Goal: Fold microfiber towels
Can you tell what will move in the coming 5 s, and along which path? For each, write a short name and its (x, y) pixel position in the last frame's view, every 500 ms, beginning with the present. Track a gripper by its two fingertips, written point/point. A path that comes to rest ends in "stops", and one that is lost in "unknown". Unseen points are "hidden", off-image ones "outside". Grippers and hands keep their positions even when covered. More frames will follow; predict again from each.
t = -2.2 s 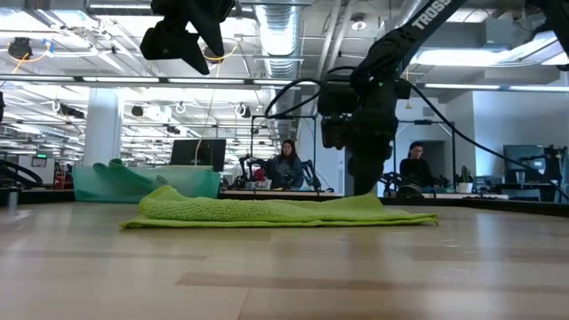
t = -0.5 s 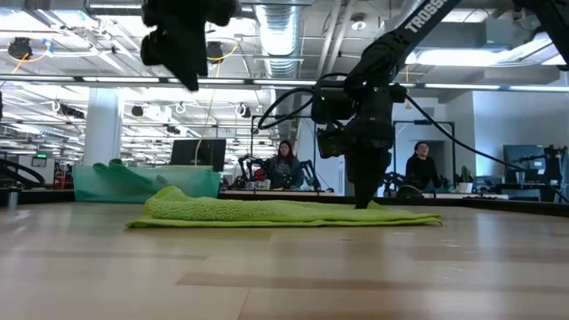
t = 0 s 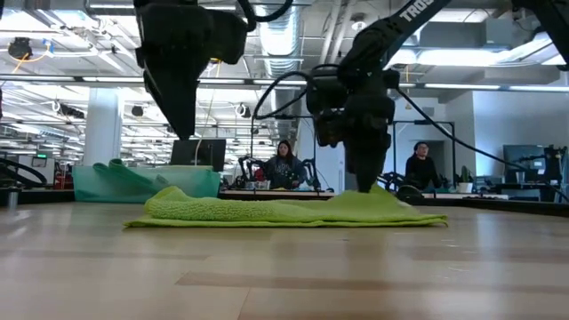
lime green microfiber towel: (285, 209) (300, 198) (281, 185) (235, 189) (222, 184) (216, 180) (214, 185) (212, 208) stops
robot's left gripper: (185, 138)/(187, 135) (174, 89)/(178, 76) (154, 55)/(158, 36) (150, 51)/(154, 33) (150, 52)/(153, 33) (149, 51)/(154, 32) (148, 51)/(153, 32) (148, 51)/(153, 32) (128, 90)/(138, 78) (143, 163)/(158, 155) (153, 193)/(167, 186)
robot's right gripper: (365, 195)/(365, 195) (336, 161)/(336, 161) (282, 133)/(282, 133) (234, 111)/(234, 112) (211, 100)/(211, 101) (206, 93)/(207, 96) (203, 86)/(206, 101) (201, 69)/(208, 108) (247, 98)/(250, 131) (269, 120)/(272, 143) (269, 119)/(272, 143)

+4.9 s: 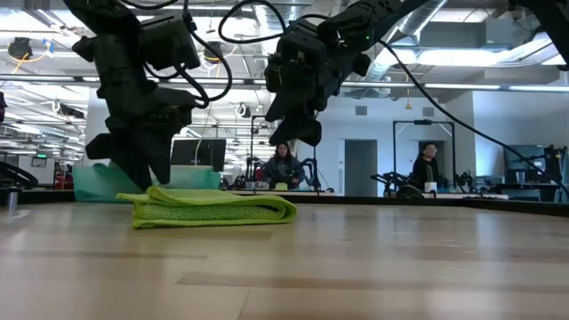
lime green microfiber towel: (212, 208) (212, 208) (211, 208) (201, 204) (200, 196) (212, 181) (215, 173) (218, 163) (219, 156) (210, 156) (197, 132)
robot's left gripper: (150, 191)/(164, 183) (152, 217)/(165, 211) (141, 219)/(152, 215) (141, 217)/(141, 217) (187, 168)/(187, 168) (219, 131)/(219, 131) (207, 128)/(207, 128) (212, 117)/(212, 117) (218, 99)/(218, 99) (186, 111)/(186, 111) (169, 103)/(169, 103)
robot's right gripper: (269, 119)/(272, 143) (272, 121)/(276, 145) (274, 123)/(277, 147) (275, 125)/(277, 147) (275, 138)/(271, 156) (267, 149)/(263, 162) (267, 153)/(264, 164) (267, 149)/(262, 161) (267, 131)/(258, 148) (258, 133)/(257, 134) (231, 88)/(230, 89)

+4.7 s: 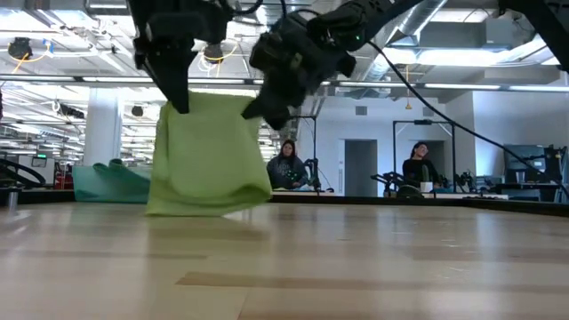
lime green microfiber towel: (206, 156) (192, 122) (187, 113) (187, 127) (176, 138) (143, 157) (133, 161) (129, 161) stops
robot's left gripper: (181, 113)/(181, 113) (162, 90)/(162, 90) (162, 88)/(162, 88) (159, 108)/(159, 108) (149, 125)/(149, 125) (115, 132)/(115, 132) (115, 145)/(115, 145) (111, 142)/(117, 146) (110, 112)/(122, 117) (132, 150)/(143, 153) (133, 174)/(143, 178)
robot's right gripper: (248, 119)/(248, 121) (221, 80)/(221, 80) (218, 72)/(218, 73) (211, 92)/(211, 93) (202, 107)/(203, 107) (199, 104)/(201, 104) (202, 105)/(206, 106) (203, 102)/(211, 105) (224, 84)/(231, 89) (226, 85)/(233, 90) (227, 88)/(234, 92)

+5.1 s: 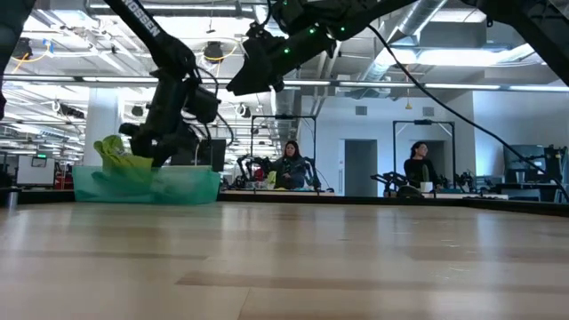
robot's left gripper: (137, 174)/(146, 178) (123, 160)/(132, 164) (130, 170)/(140, 175) (143, 152)/(153, 156) (162, 71)/(168, 69) (142, 24)/(142, 24) (127, 37)/(127, 37) (137, 69)/(137, 69) (153, 86)/(153, 86) (159, 93)/(159, 93) (160, 93)/(160, 93)
robot's right gripper: (227, 88)/(235, 92) (227, 88)/(235, 93) (227, 88)/(234, 92) (239, 74)/(247, 79) (298, 16)/(298, 16) outside/(349, 0) outside outside (460, 2)/(459, 3) (454, 16)/(453, 17) (450, 41)/(450, 42)

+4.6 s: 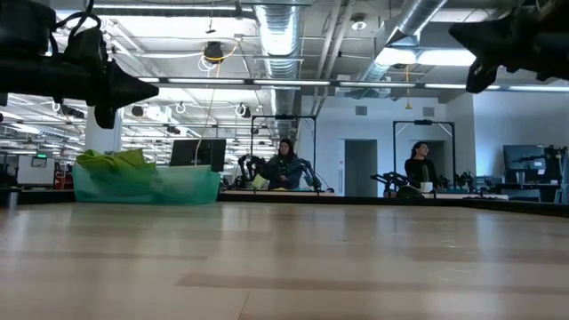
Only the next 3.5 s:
robot's right gripper: (452, 25)/(451, 26) (452, 40)/(450, 42) (445, 80)/(443, 83) stops

